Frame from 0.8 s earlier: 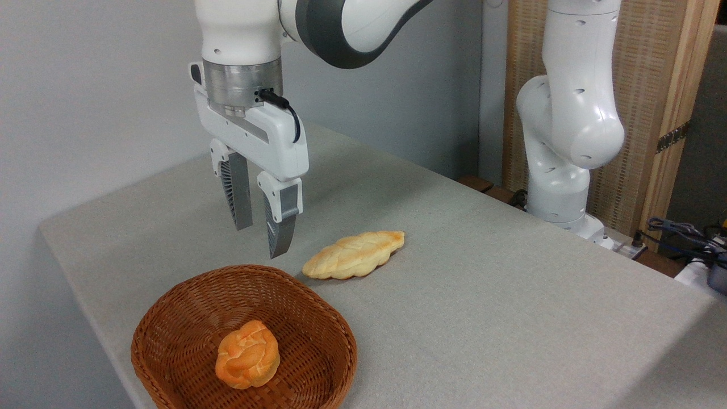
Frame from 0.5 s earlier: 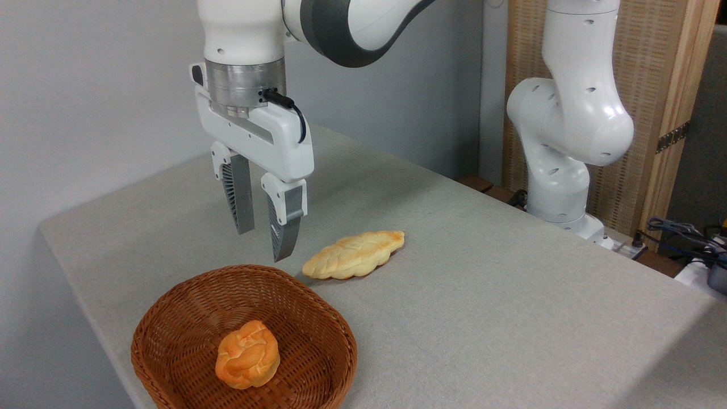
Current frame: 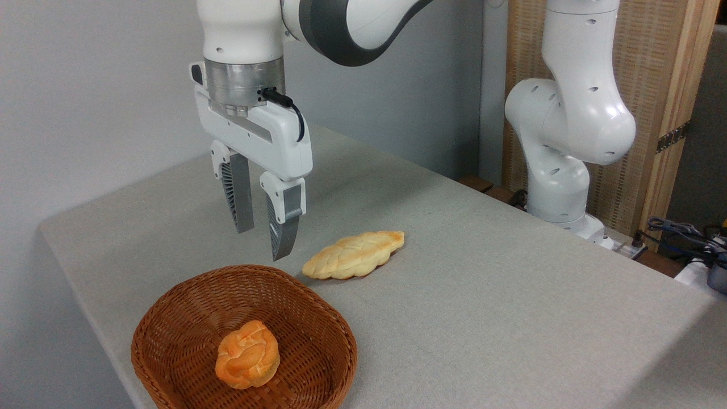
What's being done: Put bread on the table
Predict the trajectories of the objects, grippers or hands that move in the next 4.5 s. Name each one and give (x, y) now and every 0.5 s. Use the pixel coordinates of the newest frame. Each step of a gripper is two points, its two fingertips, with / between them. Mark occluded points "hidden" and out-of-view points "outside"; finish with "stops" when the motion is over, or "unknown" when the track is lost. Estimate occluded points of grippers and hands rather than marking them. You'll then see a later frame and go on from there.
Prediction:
round orange bread roll: (248, 354) (248, 354) (248, 354) (248, 354) (245, 354) (235, 348) (273, 270) (303, 273) (332, 275) (362, 277)
robot gripper: (244, 232)/(281, 259) (232, 269)/(270, 298) (227, 309)/(268, 340) (231, 339)/(268, 371) (232, 340)/(267, 371) (225, 333)/(251, 357) (261, 253)/(290, 276) (289, 256)/(318, 278) (316, 259)/(346, 280) (343, 261)/(374, 282)

